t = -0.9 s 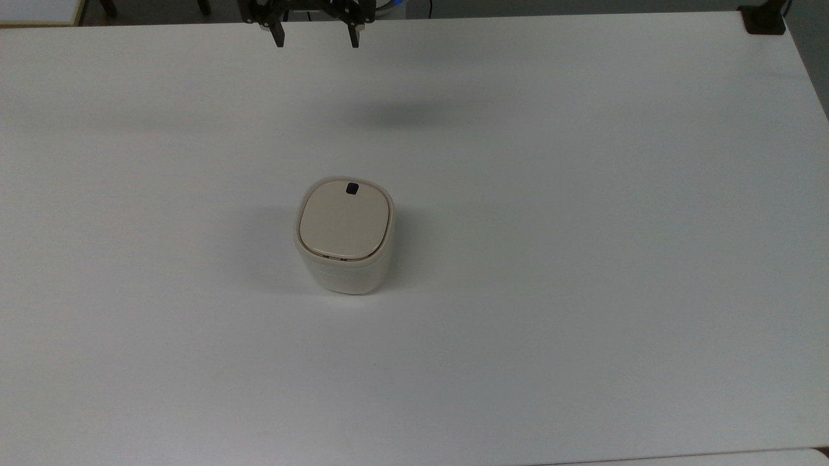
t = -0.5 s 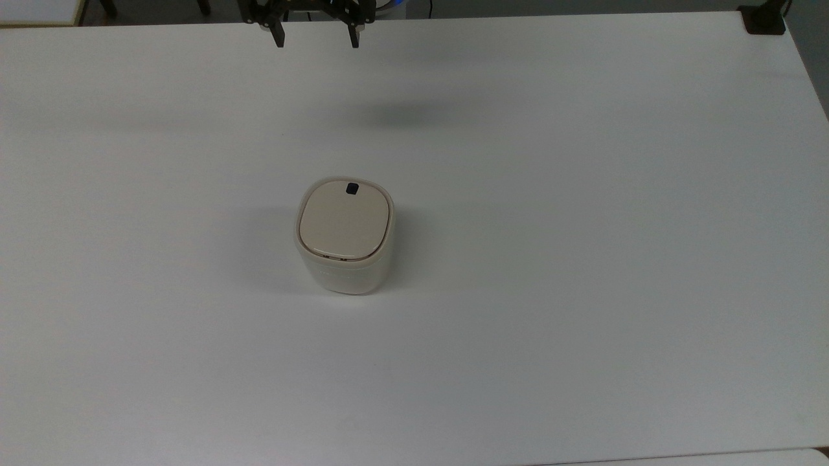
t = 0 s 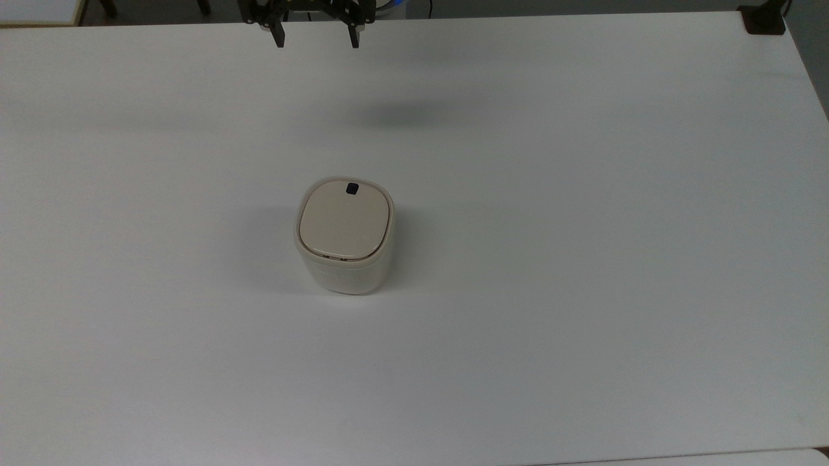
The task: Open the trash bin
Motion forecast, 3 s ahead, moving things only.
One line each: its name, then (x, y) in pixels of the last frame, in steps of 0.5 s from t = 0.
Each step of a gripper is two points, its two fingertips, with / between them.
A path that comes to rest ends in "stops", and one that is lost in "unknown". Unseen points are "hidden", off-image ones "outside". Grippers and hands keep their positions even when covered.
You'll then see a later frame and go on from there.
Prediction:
black robot gripper: (280, 45)/(355, 47) (279, 53)/(354, 54) (299, 98)/(329, 98) (322, 161)/(330, 161) (338, 189)/(344, 189) (334, 174)/(344, 175) (320, 144)/(334, 145)

